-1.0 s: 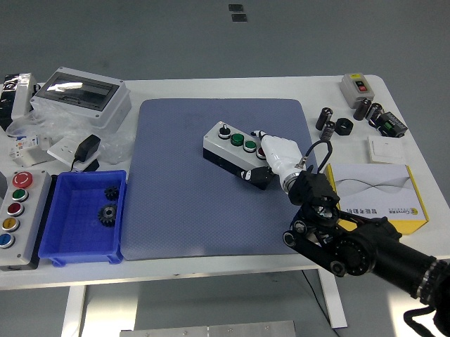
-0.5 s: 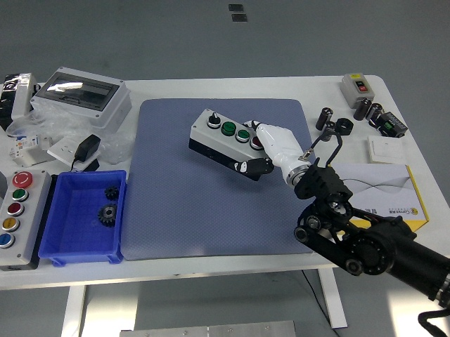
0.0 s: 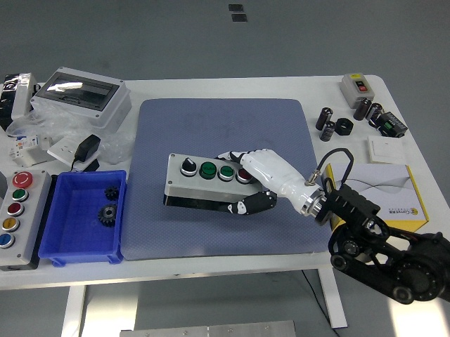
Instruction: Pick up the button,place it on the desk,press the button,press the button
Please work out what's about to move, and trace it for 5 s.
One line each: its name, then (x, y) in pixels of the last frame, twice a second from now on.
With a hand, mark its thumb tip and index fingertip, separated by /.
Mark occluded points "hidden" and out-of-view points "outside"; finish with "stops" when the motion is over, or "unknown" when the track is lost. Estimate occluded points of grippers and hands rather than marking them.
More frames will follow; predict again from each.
grey four-button control box: (212, 183) (219, 199) (221, 199) (224, 198) (226, 196) (228, 197) (228, 194) (230, 198) stops
white and black robot hand: (224, 207)/(217, 157) (229, 220)/(218, 174) (231, 219)/(220, 175) (239, 214)/(222, 173) (241, 211)/(226, 168) (243, 212)/(229, 167) (243, 209)/(230, 161) (244, 208)/(233, 161) (254, 206)/(243, 156) (264, 198)/(247, 151) (263, 191)/(243, 169)

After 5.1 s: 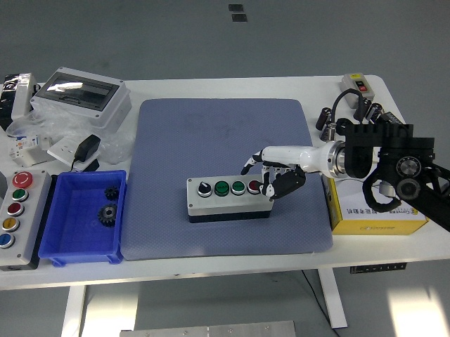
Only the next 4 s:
white and black robot hand: (262, 190)/(242, 173) (254, 193)/(237, 183) (253, 187)/(238, 177) (269, 138)/(254, 127) (330, 108)/(317, 87) (367, 103)/(338, 86) (385, 87)/(346, 87) (394, 79)/(356, 78) (399, 72)/(362, 70)

